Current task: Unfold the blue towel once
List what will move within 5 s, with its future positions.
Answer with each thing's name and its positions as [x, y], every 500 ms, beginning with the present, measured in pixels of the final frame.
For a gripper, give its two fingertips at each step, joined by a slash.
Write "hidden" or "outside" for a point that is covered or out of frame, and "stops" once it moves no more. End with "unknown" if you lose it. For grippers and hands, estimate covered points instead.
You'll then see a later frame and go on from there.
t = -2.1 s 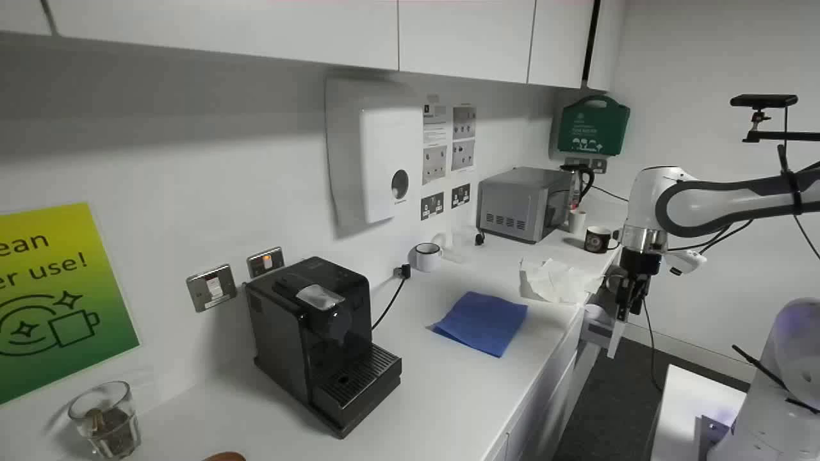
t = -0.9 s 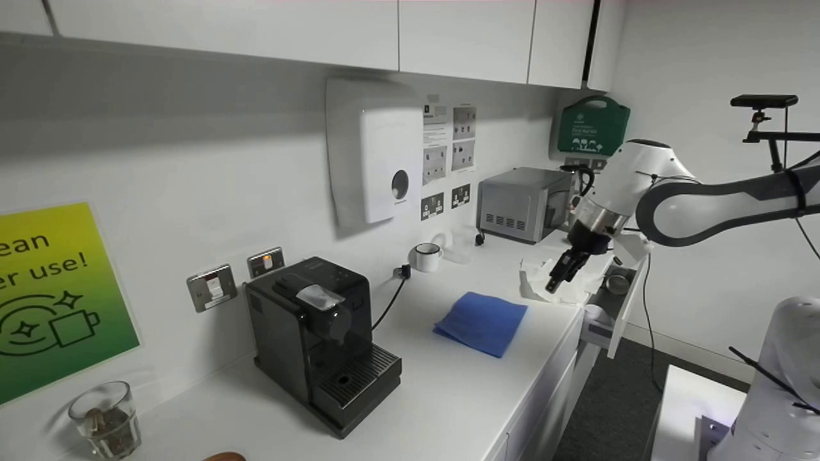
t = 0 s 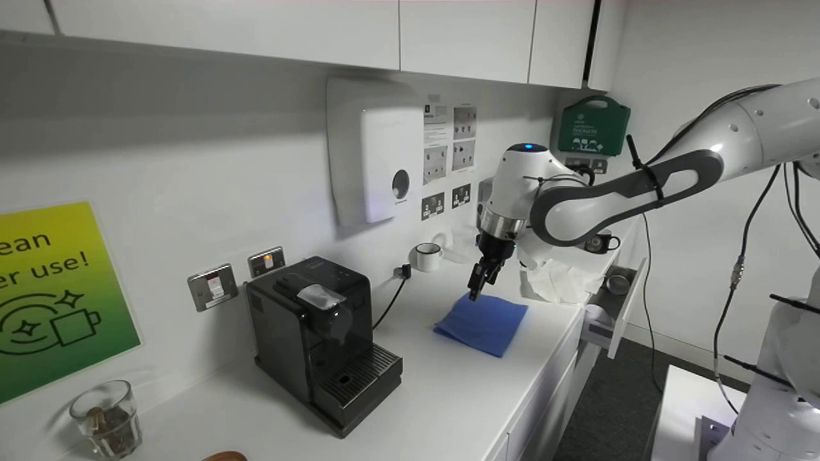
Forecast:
gripper: [489, 283]/[473, 299] [488, 286]/[471, 302] [494, 283]/[471, 300] [477, 287]/[454, 308] [458, 288]/[435, 310] [453, 296]/[431, 318] [454, 299]/[432, 321] [456, 305]/[435, 327] [458, 308]/[438, 329] [456, 315]/[449, 324] [452, 318]/[452, 318]

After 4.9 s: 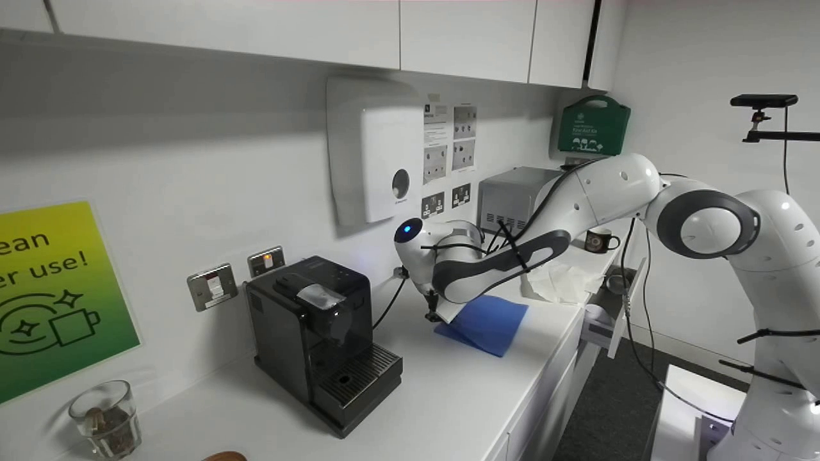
blue towel: [482, 323] [477, 320] [462, 322] [461, 324] [463, 330] [464, 334] [465, 333] [464, 334] [464, 336] [469, 338] [475, 340]
gripper: [453, 319]/[453, 320] [444, 306]/[444, 306] [436, 292]/[435, 292] [439, 292]/[439, 292] [453, 300]/[452, 300] [476, 296]/[476, 296] [495, 295]/[494, 295] [506, 307]/[506, 307] [526, 329]/[525, 329] [542, 346]/[542, 346] [548, 353]/[547, 352]

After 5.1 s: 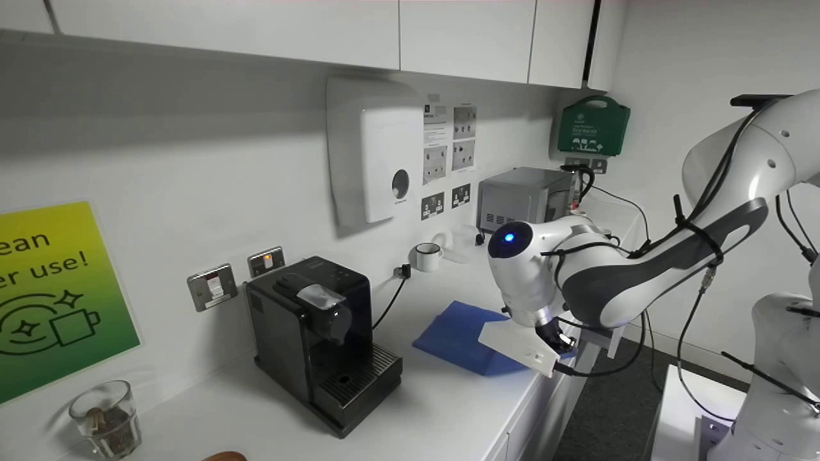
blue towel: [477, 341] [490, 346] [501, 352] stops
gripper: [550, 354]/[546, 352] [561, 357]/[534, 345] [565, 349]/[524, 336] [547, 327]/[506, 326] [528, 316]/[492, 327] [511, 301]/[485, 322] [493, 296]/[480, 324] [473, 297]/[474, 327] [461, 298]/[464, 324] [461, 300]/[460, 323] [462, 308]/[457, 331]

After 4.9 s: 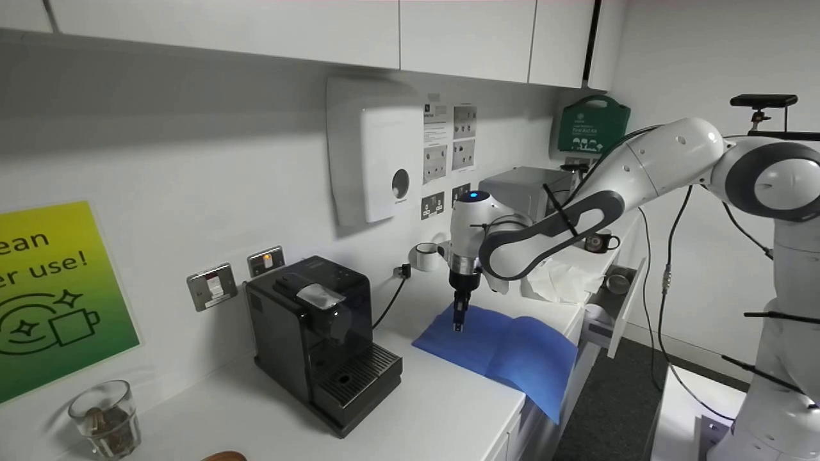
gripper: [462, 307]/[458, 330] [463, 314]/[457, 335] [464, 319]/[457, 339] [465, 319]/[457, 339] [463, 322]/[454, 341] [460, 322]/[450, 341] [457, 324]/[446, 342] [455, 325]/[444, 342] [446, 315]/[433, 331] [442, 302]/[428, 318] [443, 293]/[427, 310]

